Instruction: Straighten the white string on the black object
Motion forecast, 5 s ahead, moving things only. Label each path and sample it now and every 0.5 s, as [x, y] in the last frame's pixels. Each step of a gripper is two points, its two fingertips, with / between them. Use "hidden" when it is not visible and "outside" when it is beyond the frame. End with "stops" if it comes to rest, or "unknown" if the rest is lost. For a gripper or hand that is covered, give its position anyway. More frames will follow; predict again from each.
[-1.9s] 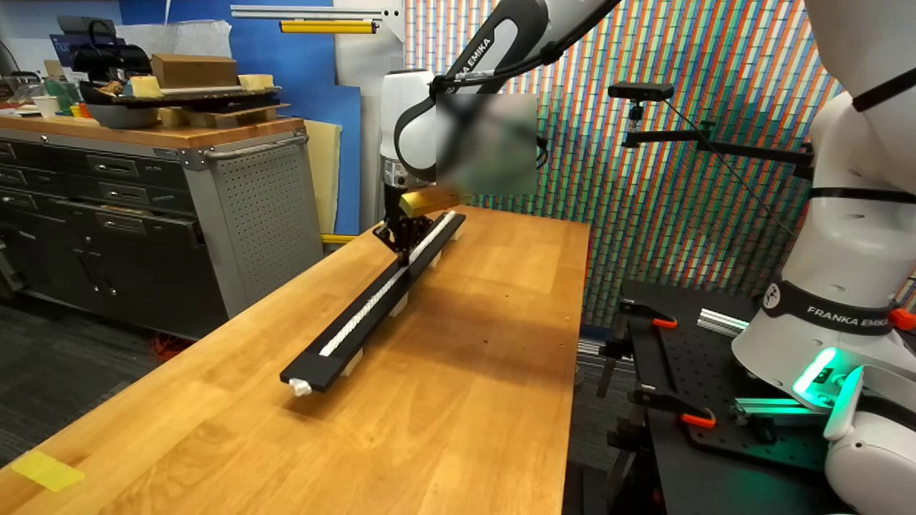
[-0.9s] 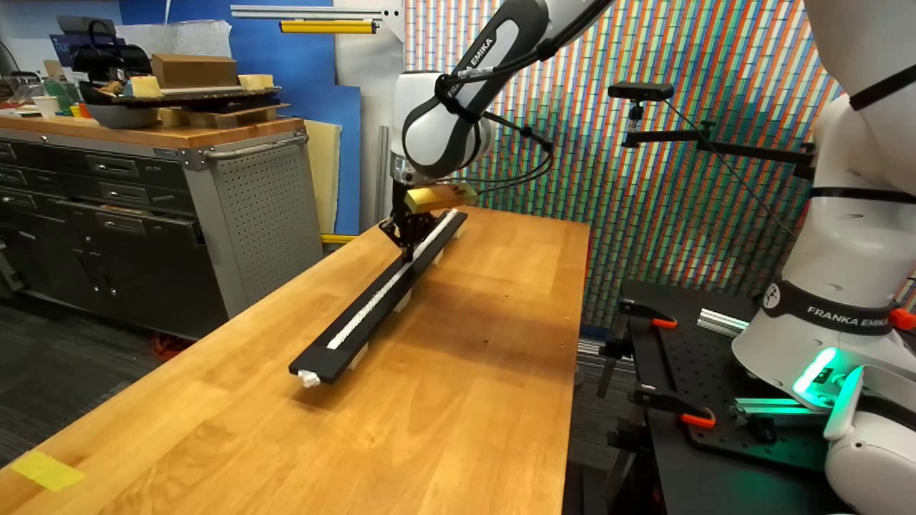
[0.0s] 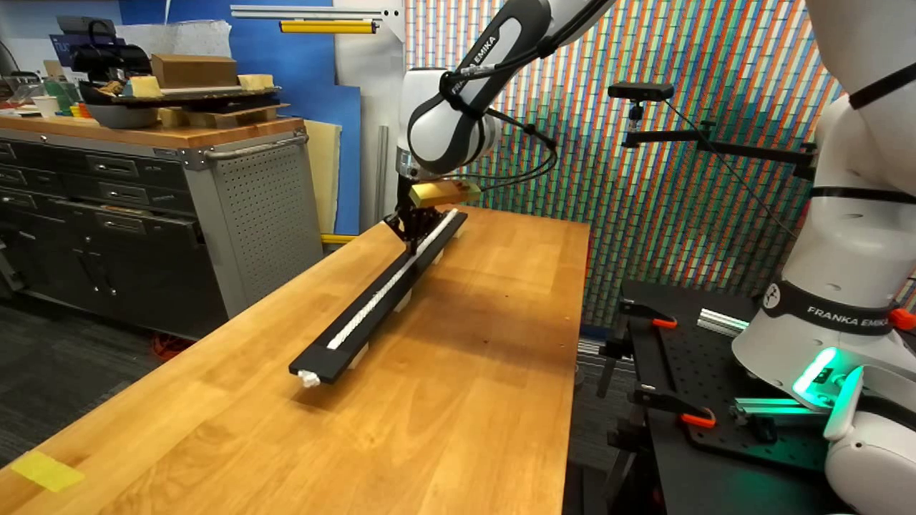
gripper: [411, 254]/[411, 254] [412, 251]/[411, 251] [417, 255]/[416, 255] [416, 254]/[415, 254] [420, 246]/[420, 246] [424, 245]/[424, 245] [424, 246]/[424, 246] [426, 240]/[426, 240] stops

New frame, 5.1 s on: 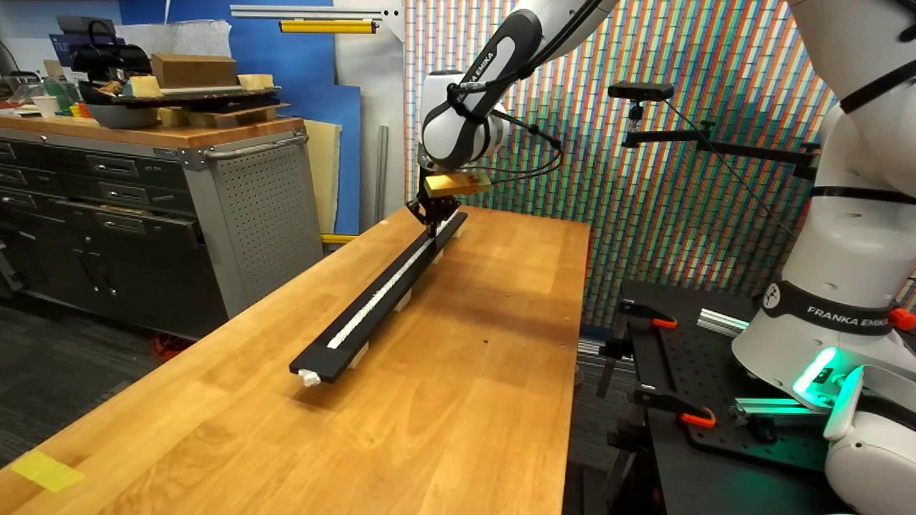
gripper: [432, 236]/[431, 236] [437, 230]/[437, 230] [435, 229]/[434, 229] [436, 230]/[435, 230] [436, 228]/[436, 228] [441, 222]/[440, 222] [442, 225]/[441, 225] [442, 226]/[442, 226] [444, 222]/[444, 222] stops

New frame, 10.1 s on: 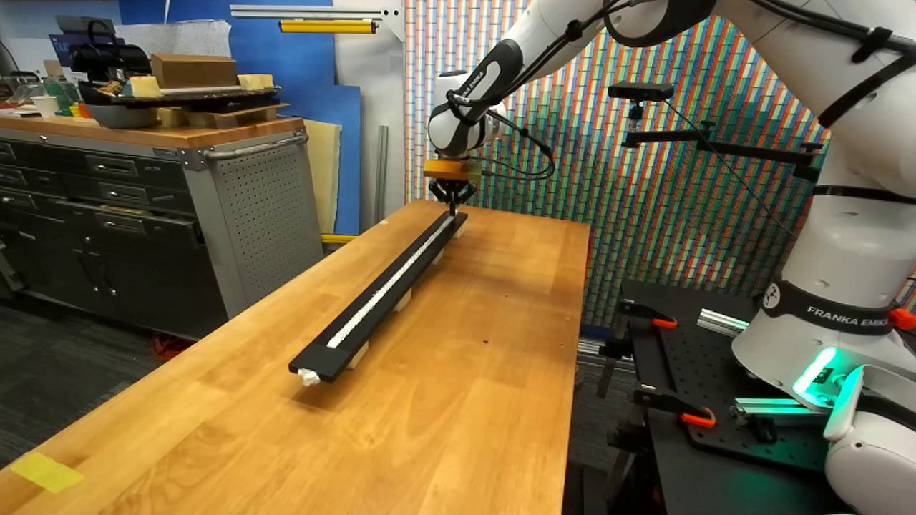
gripper: [453, 215]/[453, 215] [454, 215]/[454, 215] [448, 212]/[447, 212] [441, 201]/[440, 201] [448, 199]/[448, 199] [450, 206]/[450, 206] [451, 211]/[451, 211] stops

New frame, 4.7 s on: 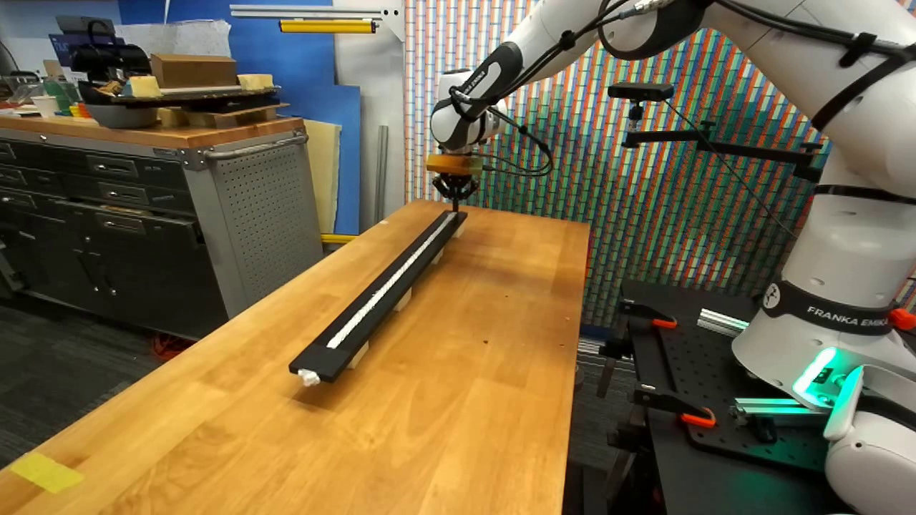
gripper: [457, 211]/[456, 211] [458, 212]/[457, 212] [451, 209]/[451, 209] [452, 210]/[451, 210] [451, 210]/[451, 210] [453, 212]/[452, 212] [454, 214]/[454, 214] [455, 215]/[454, 215] [451, 213]/[451, 213] [437, 209]/[437, 209] [437, 210]/[436, 210]

